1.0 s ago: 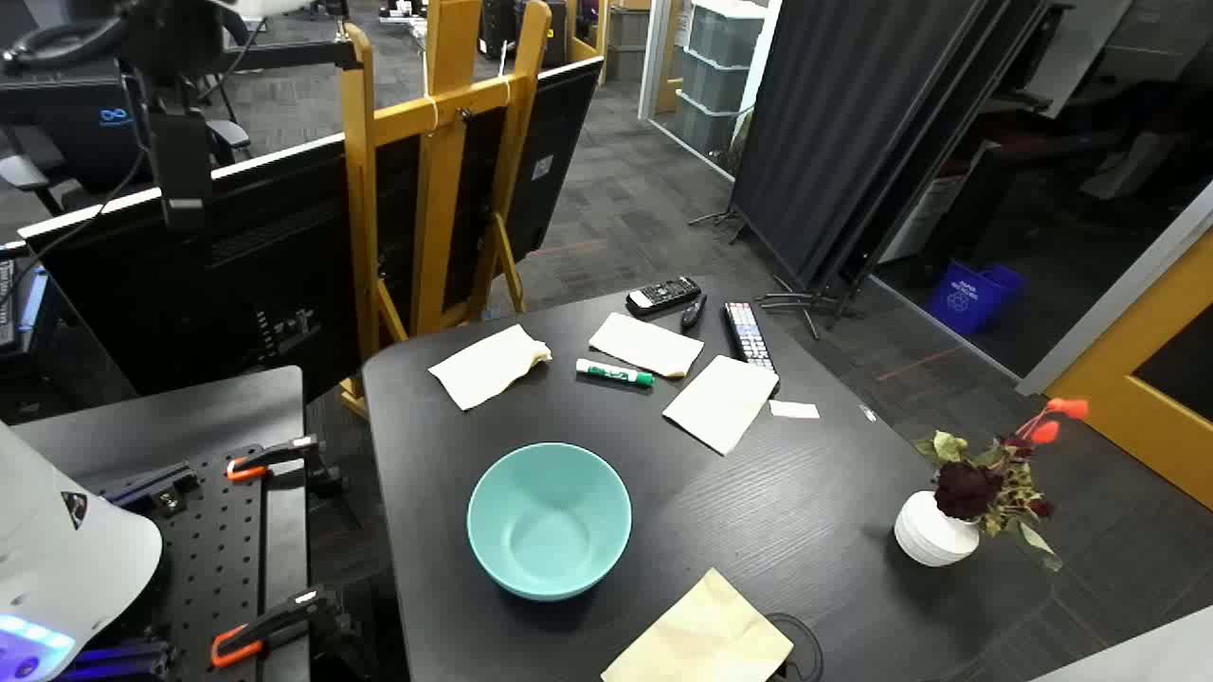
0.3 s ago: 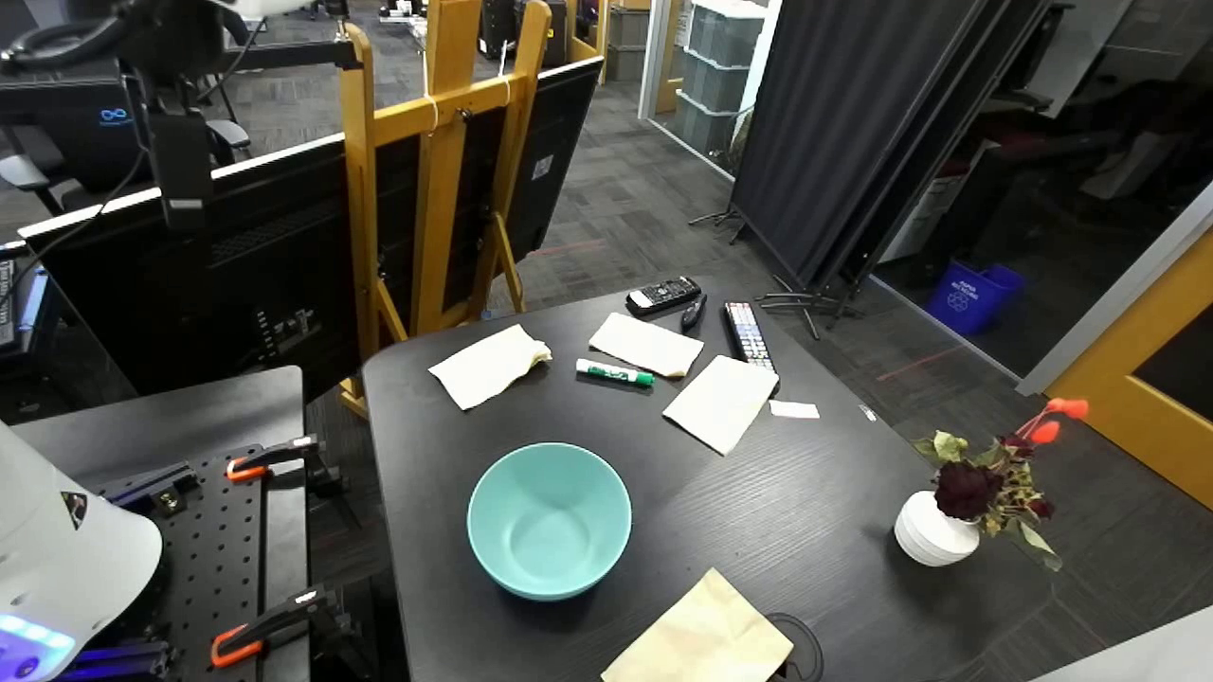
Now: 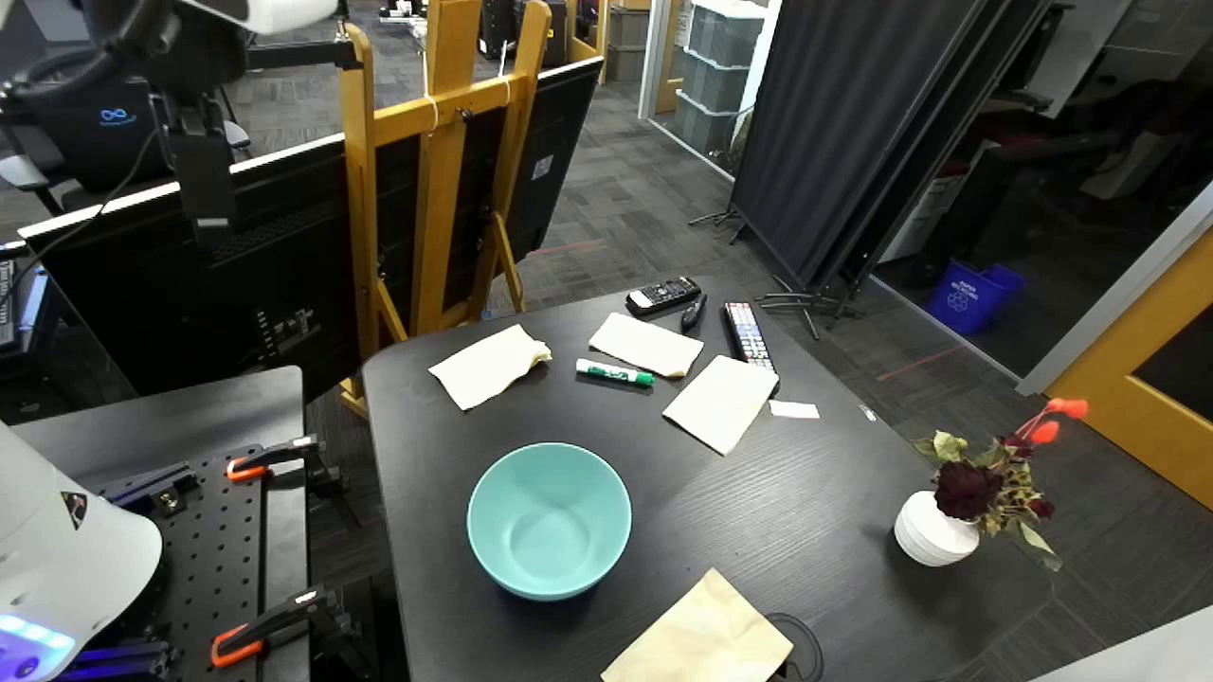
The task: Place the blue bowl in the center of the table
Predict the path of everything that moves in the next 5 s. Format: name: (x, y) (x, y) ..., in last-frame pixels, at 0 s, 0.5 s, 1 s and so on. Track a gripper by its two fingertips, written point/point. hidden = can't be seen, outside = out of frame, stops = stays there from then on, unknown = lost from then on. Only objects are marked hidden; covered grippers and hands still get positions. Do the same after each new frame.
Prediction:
gripper: (222, 238)/(200, 168) (317, 307)/(304, 239) (379, 380)/(383, 311) (440, 417)/(452, 350) (498, 439)/(509, 377) (546, 451)/(552, 392) (572, 471)/(577, 412) (572, 490)/(579, 433) stops

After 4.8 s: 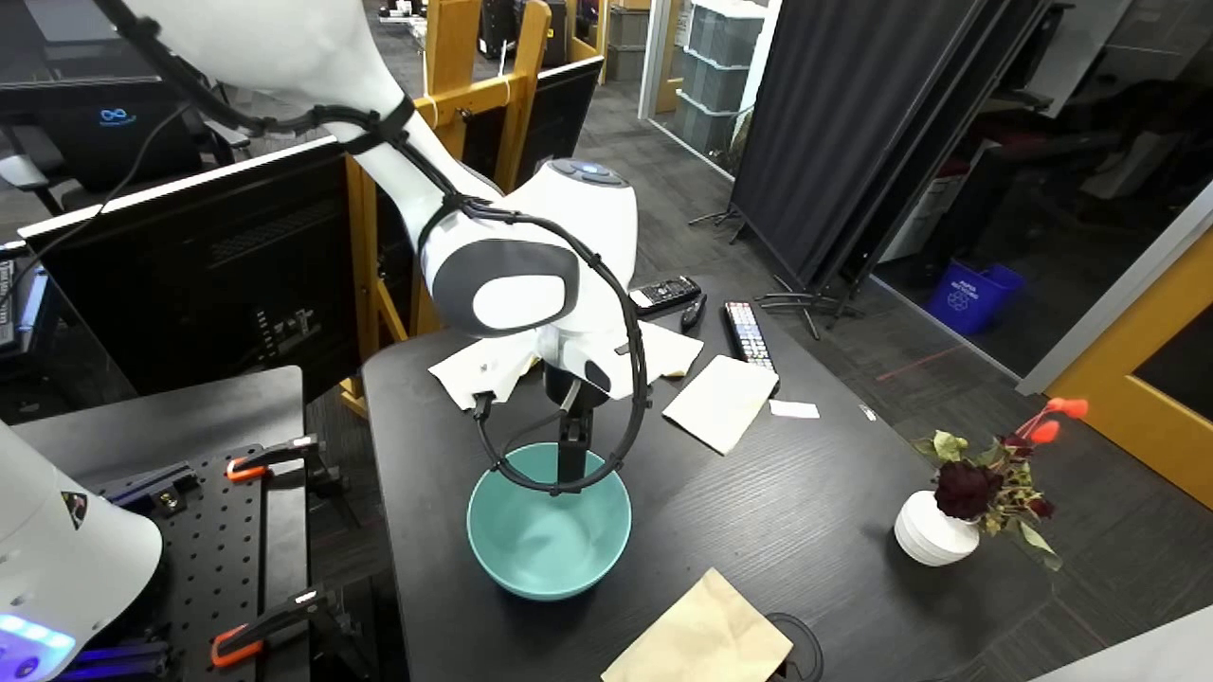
teal blue bowl: (550, 521) (550, 521) (550, 521) (563, 526) (576, 522) (601, 478) (624, 422) (629, 402) (630, 412) (635, 418) (637, 421)
gripper: (575, 487)/(579, 432) (574, 488)/(579, 433) (575, 488)/(579, 433) (576, 479)/(578, 453) (579, 468)/(579, 465) (597, 427)/(597, 425) (614, 372)/(613, 370) (614, 363)/(613, 361) (616, 372)/(615, 370) (621, 380)/(615, 368) (636, 369)/(621, 340)

